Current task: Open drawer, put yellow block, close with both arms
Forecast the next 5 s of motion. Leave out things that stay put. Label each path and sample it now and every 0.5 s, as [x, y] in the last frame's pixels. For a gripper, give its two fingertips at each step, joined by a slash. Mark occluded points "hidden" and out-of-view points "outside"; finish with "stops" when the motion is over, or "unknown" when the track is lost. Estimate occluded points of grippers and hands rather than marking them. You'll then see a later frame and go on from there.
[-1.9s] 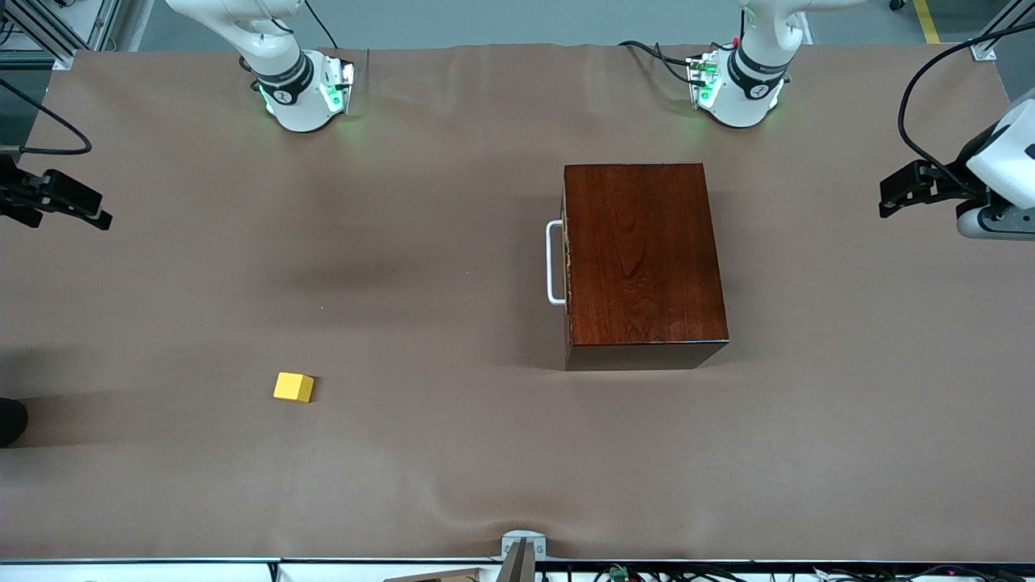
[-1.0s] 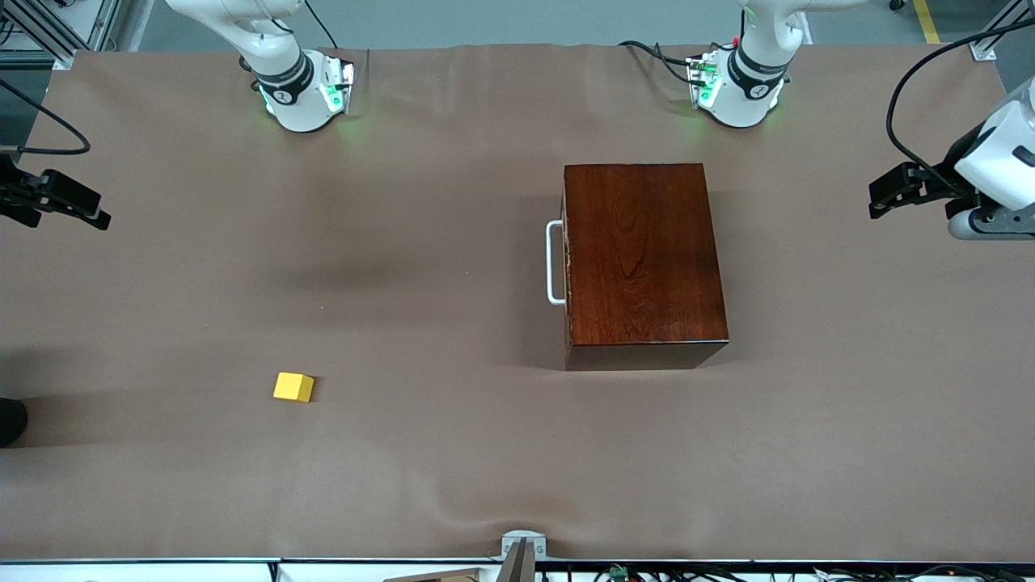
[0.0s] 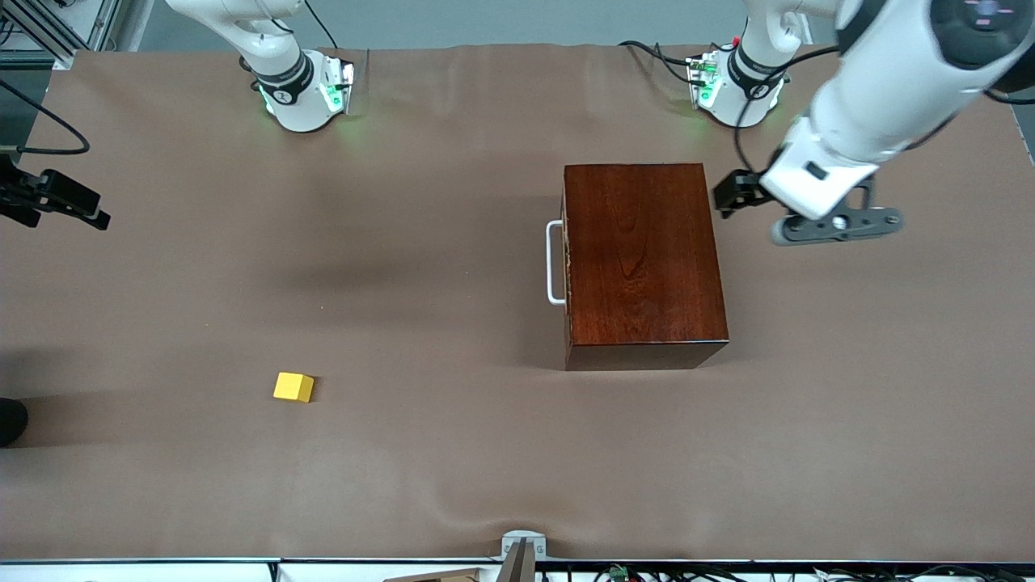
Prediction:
robot's left gripper: [727, 214]/[791, 208] [632, 219]/[692, 206] [535, 246]/[588, 229] [489, 252]/[538, 238] [489, 257]/[537, 245] [496, 264]/[542, 254] [502, 266]/[548, 258] [506, 268]/[551, 261] [508, 269]/[552, 261] [508, 269]/[551, 261] [499, 268]/[543, 260]

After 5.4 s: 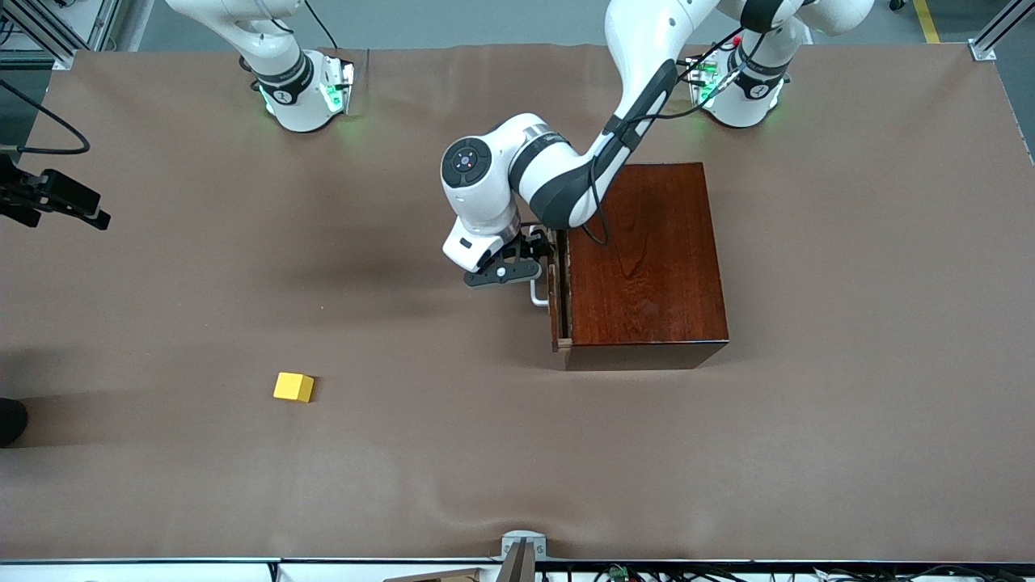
wooden drawer with white handle: [619, 264] [608, 265] [587, 265] [573, 265] [565, 265] [559, 265] [550, 265] stops
robot's left gripper: [490, 270]/[534, 262] [477, 270]/[522, 264] [457, 268]/[502, 263] [442, 267]/[487, 264] [434, 265]/[480, 263] [431, 263]/[476, 263] [420, 261]/[466, 262] [410, 260]/[457, 261] [405, 253]/[454, 255] [464, 289]/[518, 280] [575, 325]/[628, 306]
robot's right gripper: [40, 221]/[105, 224] [40, 221]/[105, 224] [40, 221]/[105, 224] [40, 221]/[105, 224] [40, 221]/[105, 224] [41, 221]/[106, 224] [41, 221]/[106, 224] [41, 221]/[106, 224] [40, 221]/[105, 223] [44, 220]/[109, 222] [138, 237]/[200, 236]

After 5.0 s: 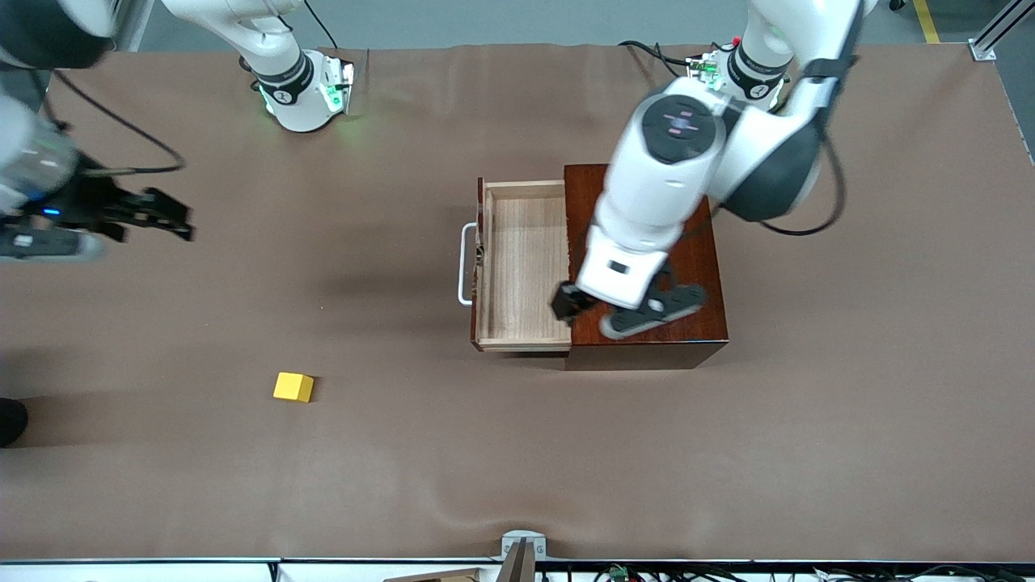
yellow block: [294, 386] [294, 386] [294, 386] [294, 386] [294, 386] [294, 386] [294, 386] [291, 387] [276, 384] [244, 310] [374, 267]
robot's left gripper: [569, 323]/[622, 305] [697, 327]/[753, 312] [787, 312]/[847, 307] [870, 264]/[938, 266] [901, 221]/[971, 221] [889, 209]/[959, 212] [882, 210]/[950, 213] [882, 218]/[949, 222] stops
robot's right gripper: [130, 236]/[192, 235] [195, 265]/[253, 268] [199, 319]/[253, 326] [198, 339]/[252, 346] [236, 370]/[284, 376] [252, 391]/[295, 397] [266, 387]/[307, 394] [275, 387]/[305, 391] [264, 385]/[290, 389] [225, 307]/[257, 309] [355, 263]/[388, 268]

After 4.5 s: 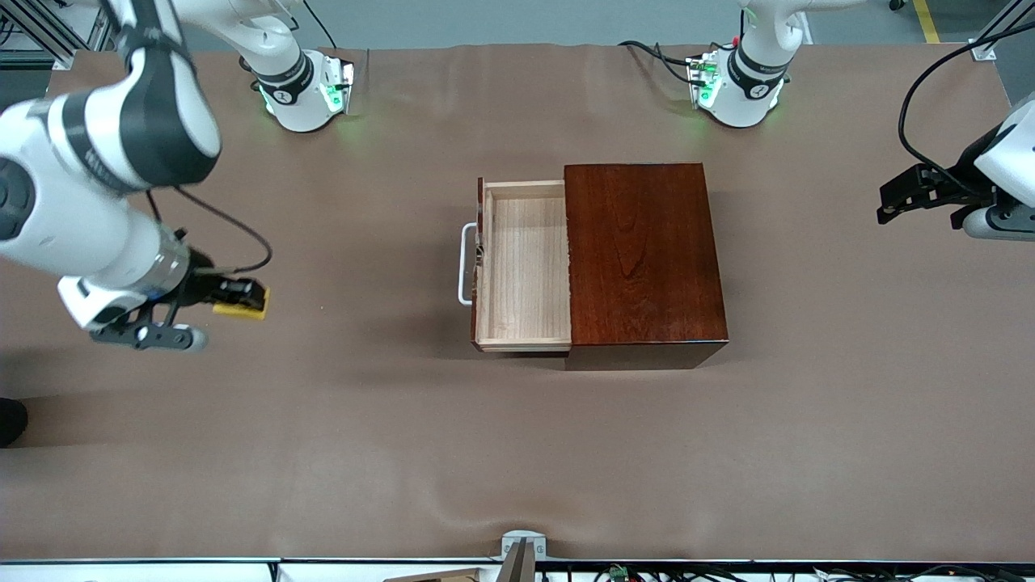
yellow block: [241, 302] [388, 264] [461, 277] [522, 290] [522, 302] stops
robot's left gripper: [882, 219]/[950, 223] [887, 219]/[956, 223] [884, 218]/[953, 223] [863, 222]/[932, 229] [861, 230]/[928, 236] [846, 236]/[911, 231] [760, 255]/[813, 233] [667, 258]/[711, 223] [567, 250]/[603, 212] [498, 246]/[519, 202] [468, 260]/[473, 216]
robot's right gripper: [231, 301]/[263, 303] [372, 260]/[405, 265] [490, 266]/[521, 272] [510, 290]/[538, 296] [513, 305]/[540, 311] [504, 303]/[548, 313] [488, 284]/[537, 296] [359, 257]/[417, 271] [170, 263]/[233, 269] [72, 260]/[134, 264] [65, 250]/[129, 253]

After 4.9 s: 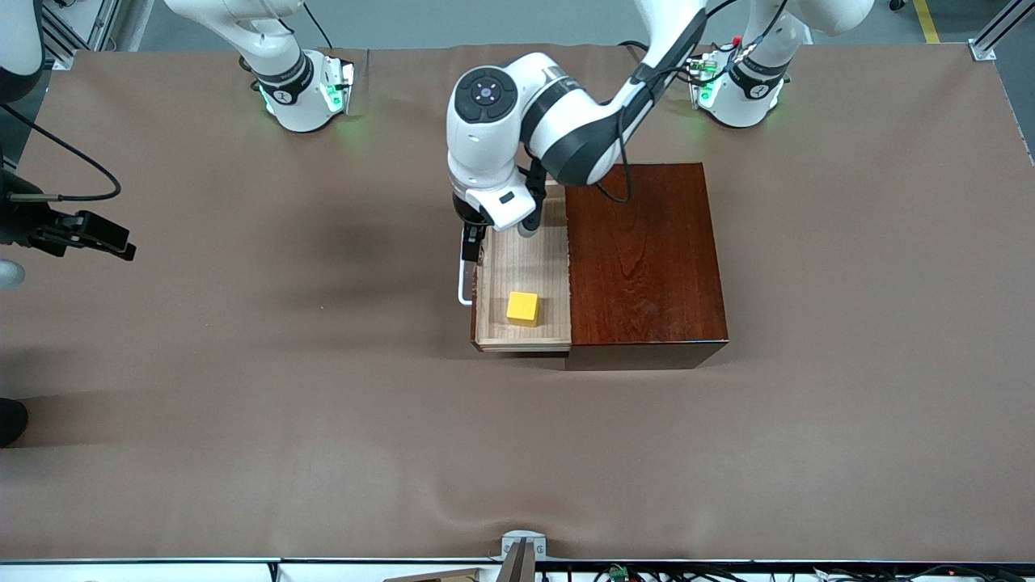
yellow block: [522, 307] [522, 307] [522, 307] [526, 307] [540, 307] [560, 307] hidden hidden hidden hidden hidden
wooden drawer with white handle: [545, 265] [545, 265] [545, 265] [548, 265] [563, 265] [585, 265] [616, 265] [622, 265] [628, 264] stops
robot's left gripper: [471, 255]/[479, 211] [457, 274]/[459, 232] [456, 275]/[460, 234] [465, 272]/[470, 231] [480, 279]/[484, 237] [507, 287]/[507, 244] [539, 296]/[535, 252] [562, 304]/[555, 259] [559, 301]/[554, 257] [542, 281]/[542, 235] [669, 334]/[663, 279]

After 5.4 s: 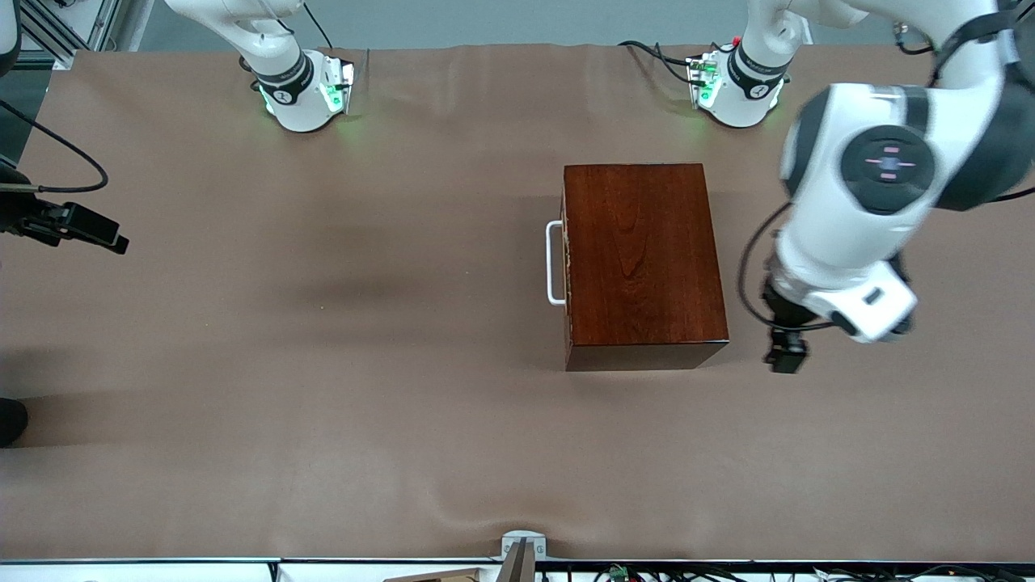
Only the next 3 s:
robot's left gripper: [772, 360]/[768, 301] [854, 312]/[865, 256] [856, 241]/[894, 202] [872, 218]/[930, 200] [880, 205]/[950, 206] [871, 205]/[942, 211] [861, 210]/[930, 217]

